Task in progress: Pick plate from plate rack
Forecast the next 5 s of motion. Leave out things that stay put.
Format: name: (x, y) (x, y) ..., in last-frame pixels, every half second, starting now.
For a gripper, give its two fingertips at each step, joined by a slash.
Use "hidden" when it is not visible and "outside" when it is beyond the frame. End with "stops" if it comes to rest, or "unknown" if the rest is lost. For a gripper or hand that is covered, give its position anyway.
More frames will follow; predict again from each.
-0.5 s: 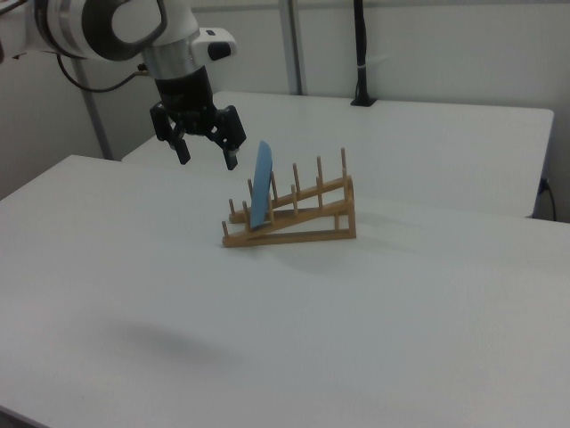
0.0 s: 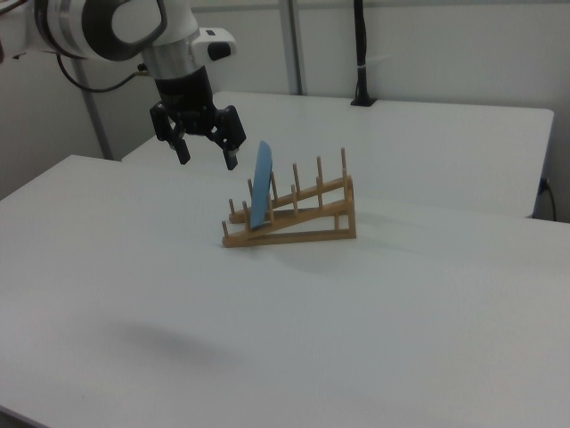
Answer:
blue plate: (262, 185) (262, 185) (262, 185) (262, 185) (262, 185) (262, 185) (262, 185) (262, 186) (262, 183) (263, 176) (264, 170)
gripper: (233, 167)/(189, 162) (232, 167)/(189, 162) (230, 167)/(187, 161) (235, 165)/(188, 164) (267, 132)/(224, 132) (276, 131)/(239, 128) (277, 147)/(249, 142) (282, 158)/(257, 155) (273, 161)/(254, 157) (268, 161)/(260, 160) (267, 163)/(264, 163)

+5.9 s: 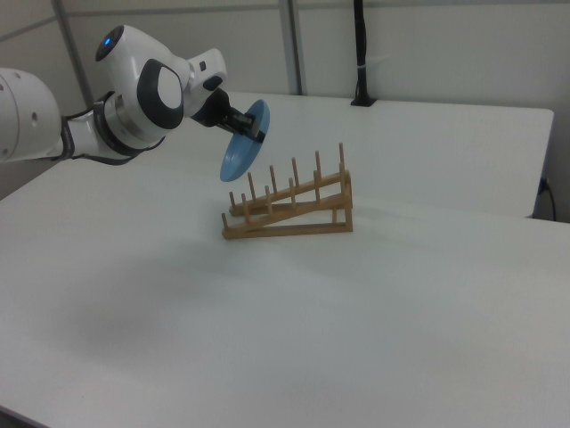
blue plate: (245, 141) (228, 163) (226, 207) (225, 253) (226, 294) (234, 311) (237, 318) stops
gripper: (263, 138)/(261, 138) (251, 160)/(249, 159) (225, 207)/(222, 207) (252, 254)/(249, 254) (277, 287)/(274, 286) (285, 310)/(283, 309) (306, 312)/(275, 307) (296, 244)/(254, 231) (230, 195)/(195, 179) (215, 172)/(179, 158) (226, 163)/(190, 151)

